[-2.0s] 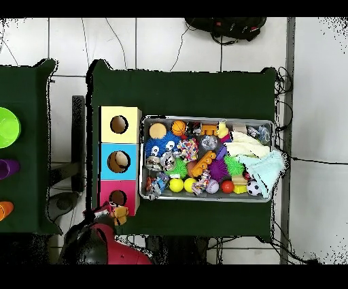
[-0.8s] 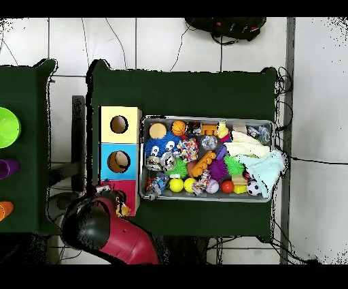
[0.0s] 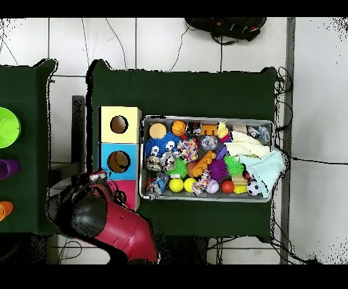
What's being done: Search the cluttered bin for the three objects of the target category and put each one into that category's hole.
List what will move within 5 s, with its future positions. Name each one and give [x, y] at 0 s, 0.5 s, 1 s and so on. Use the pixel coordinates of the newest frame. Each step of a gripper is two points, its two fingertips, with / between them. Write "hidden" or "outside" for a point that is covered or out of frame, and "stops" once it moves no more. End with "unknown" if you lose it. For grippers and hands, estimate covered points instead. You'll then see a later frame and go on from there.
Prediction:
gripper: [106, 173]/[109, 184] [80, 188]/[85, 200] [84, 200]/[88, 212] [82, 210]/[87, 221] [96, 211]/[101, 221] [105, 224]/[110, 233] [107, 241]/[112, 250] [112, 236]/[116, 245] [119, 225]/[123, 235] [121, 225]/[125, 234] [116, 231]/[120, 240]

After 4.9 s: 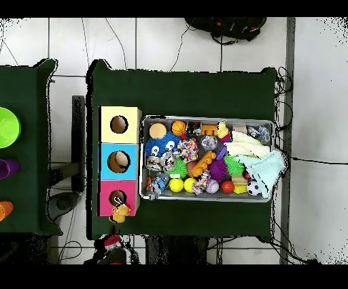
tan plush toy: [120, 213] [120, 213] [120, 213] [120, 213] [121, 211] [122, 210] [123, 209] [120, 200] [113, 194] [108, 192] [108, 192]
gripper: [118, 229]/[121, 239] [115, 232]/[119, 242] [117, 231]/[121, 240] [122, 228]/[125, 238] [122, 224]/[126, 234] [123, 223]/[126, 233] [124, 222]/[126, 232] [124, 214]/[126, 225] [123, 200]/[125, 211] [127, 192]/[128, 203] [133, 189]/[134, 199]

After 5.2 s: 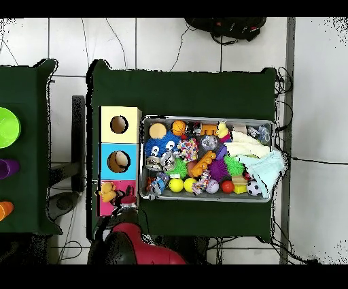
gripper: [130, 193]/[131, 203] [121, 197]/[123, 208] [126, 186]/[127, 198] [131, 179]/[131, 190] [123, 167]/[123, 178] [115, 156]/[115, 168] [127, 149]/[127, 160] [132, 148]/[132, 159] [118, 159]/[119, 170] [102, 184]/[104, 197] [106, 167]/[109, 179]

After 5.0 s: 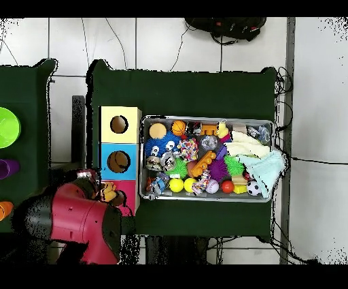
gripper: [105, 172]/[107, 184] [110, 156]/[114, 168] [113, 155]/[116, 166] [105, 158]/[109, 169] [103, 157]/[107, 168] [101, 152]/[105, 163] [100, 156]/[104, 167] [93, 162]/[97, 173] [87, 171]/[91, 181] [88, 177]/[92, 187] [93, 180]/[96, 190]

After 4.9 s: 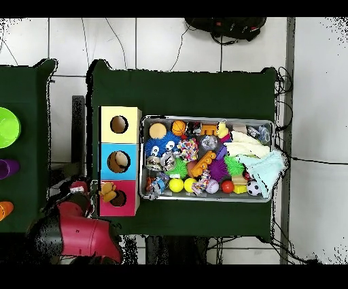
gripper: [92, 179]/[95, 190] [97, 183]/[100, 194] [94, 187]/[98, 198] [93, 188]/[97, 199] [97, 186]/[100, 197] [101, 180]/[103, 191] [107, 176]/[110, 187] [102, 174]/[105, 185] [97, 171]/[100, 181] [99, 171]/[103, 182] [100, 168]/[103, 179]

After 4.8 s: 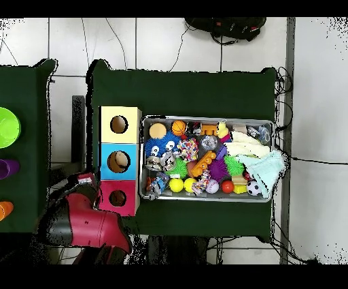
gripper: [99, 171]/[102, 181] [102, 167]/[105, 178] [126, 176]/[128, 189] [192, 174]/[190, 187] [226, 174]/[223, 187] [235, 167]/[235, 179] [233, 157]/[235, 167] [220, 151]/[223, 161] [227, 148]/[229, 157] [240, 139]/[241, 148] [236, 125]/[237, 135]

